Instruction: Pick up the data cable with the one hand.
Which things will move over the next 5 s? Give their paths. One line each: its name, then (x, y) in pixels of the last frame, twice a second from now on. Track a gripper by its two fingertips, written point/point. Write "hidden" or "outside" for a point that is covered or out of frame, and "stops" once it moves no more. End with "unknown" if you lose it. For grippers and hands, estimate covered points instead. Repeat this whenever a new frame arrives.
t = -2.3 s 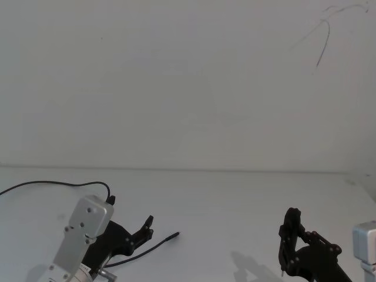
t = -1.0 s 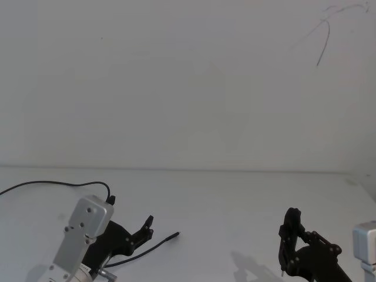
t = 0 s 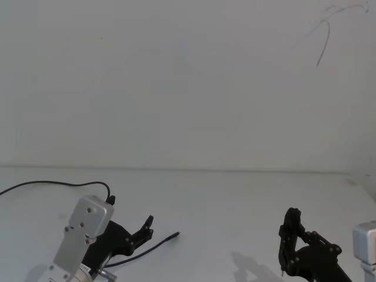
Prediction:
left gripper: (113, 196)/(152, 216) (113, 196)/(152, 216) (113, 196)/(152, 216) (118, 203)/(154, 226) (116, 223)/(147, 250) (104, 231)/(135, 254) (110, 235)/(139, 258) (116, 238)/(143, 263) (120, 243)/(144, 265) (124, 248)/(140, 263) (129, 254)/(133, 258)

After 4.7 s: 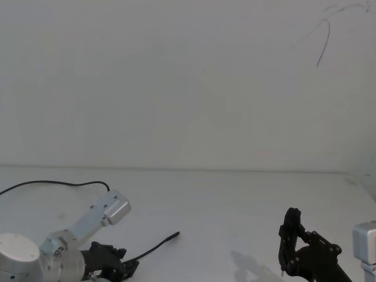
black data cable: (89, 222) (87, 222) (86, 225) (92, 233) (103, 245) (114, 258) (120, 267) (122, 263) (122, 255) (121, 250) (120, 249)
black voltage tester pen: (288, 239) (289, 239) (290, 236) (287, 226) (277, 210) (267, 205) (270, 217) (277, 224) (282, 224) (278, 215) (271, 211)
left gripper: (126, 250)/(138, 261) (127, 255)/(132, 259) (125, 259)/(129, 262) (128, 267)/(132, 270) (137, 278)/(141, 279) (145, 281)/(149, 281) (147, 281)/(151, 281) (146, 281)/(149, 281) (143, 281)/(146, 281) (142, 280)/(145, 281) (142, 278)/(145, 281)
right gripper: (283, 227)/(296, 224) (283, 227)/(296, 224) (284, 225)/(297, 222) (282, 215)/(295, 212) (275, 200)/(287, 196) (266, 196)/(278, 192) (268, 206)/(280, 202) (275, 211)/(287, 208) (279, 211)/(291, 208) (275, 202)/(287, 199) (268, 198)/(280, 195)

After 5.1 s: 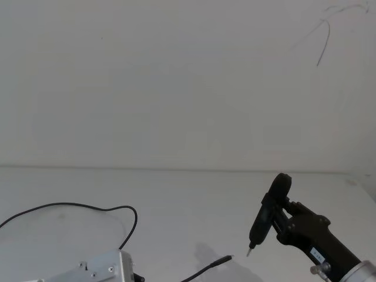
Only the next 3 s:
black voltage tester pen: (269, 210) (260, 208) (255, 207) stops
right gripper: (266, 198)/(278, 195) (257, 195)/(270, 193) (252, 194)/(265, 191) stops

